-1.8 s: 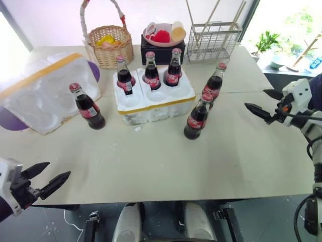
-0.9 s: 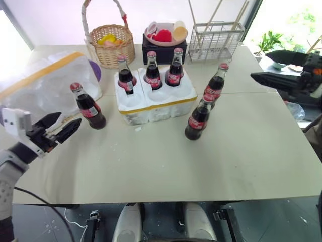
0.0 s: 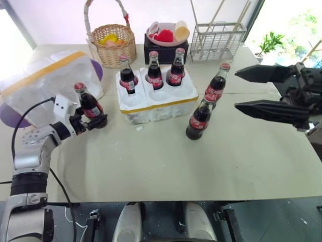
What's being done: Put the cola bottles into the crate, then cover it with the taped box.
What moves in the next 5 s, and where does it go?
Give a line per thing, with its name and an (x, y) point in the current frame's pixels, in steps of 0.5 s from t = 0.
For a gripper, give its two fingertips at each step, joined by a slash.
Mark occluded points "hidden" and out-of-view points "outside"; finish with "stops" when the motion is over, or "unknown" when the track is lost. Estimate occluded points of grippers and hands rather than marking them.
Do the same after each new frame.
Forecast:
glass cola bottle: (91, 108) (88, 97) (122, 76) (133, 89) (132, 92) stops
glass cola bottle: (199, 120) (199, 120) (199, 120) (199, 120) (199, 120) (199, 120) (204, 105) (185, 76) (162, 72) (157, 84) (157, 87)
left gripper: (89, 106)/(108, 115) (89, 101)/(108, 109) (122, 79)/(137, 86) (130, 85)/(144, 98) (111, 72)/(120, 89) (130, 99)/(139, 118) (131, 106)/(141, 125) (122, 104)/(135, 121) (120, 103)/(134, 120) (123, 101)/(137, 119) (131, 99)/(143, 117)
right gripper: (234, 74)/(234, 105) (230, 87)/(227, 115) (229, 98)/(222, 121) (235, 104)/(222, 122) (229, 124)/(214, 136) (212, 116)/(195, 128) (205, 101)/(188, 110) (183, 77)/(166, 84) (161, 76)/(146, 82) (170, 81)/(154, 91) (208, 91)/(190, 100)

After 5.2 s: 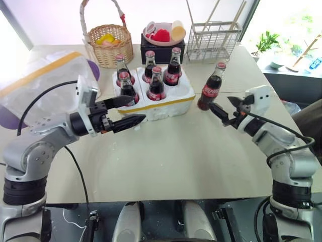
glass cola bottle: (213, 89) (213, 89) (210, 85) (191, 53) (181, 81) stops
white foam box with yellow tape: (50, 92) (50, 92) (50, 92) (50, 92) (50, 92) (50, 92) (50, 92) (50, 92) (53, 84) stops
left gripper: (135, 98)/(146, 116) (134, 99)/(146, 116) (132, 96)/(144, 114) (132, 98)/(144, 116) (121, 101)/(133, 119) (80, 111)/(92, 131) outside (18, 103)/(26, 120) (28, 105)/(37, 117) (28, 108)/(35, 117) (28, 108)/(34, 114)
right gripper: (227, 97)/(209, 104) (215, 85)/(200, 90) (212, 81)/(198, 86) (190, 50)/(174, 56) (184, 79)/(170, 87) (194, 65)/(181, 81) (214, 70)/(203, 88) (230, 74)/(220, 98) (237, 77)/(223, 98) (235, 77)/(222, 98) (232, 78)/(220, 101)

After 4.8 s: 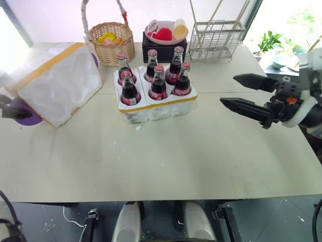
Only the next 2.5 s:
white foam box with yellow tape: (55, 83) (56, 83) (57, 57) (71, 28) (133, 30) (156, 57)
left gripper: (26, 108)/(33, 115) (31, 107)/(37, 112) (33, 85)/(38, 90) (39, 51)/(44, 56) (87, 31)/(89, 36) (114, 54)/(115, 59)
right gripper: (232, 77)/(219, 99) (232, 79)/(221, 104) (231, 79)/(219, 104) (230, 79)/(217, 104) (228, 78)/(214, 100) (227, 76)/(213, 96)

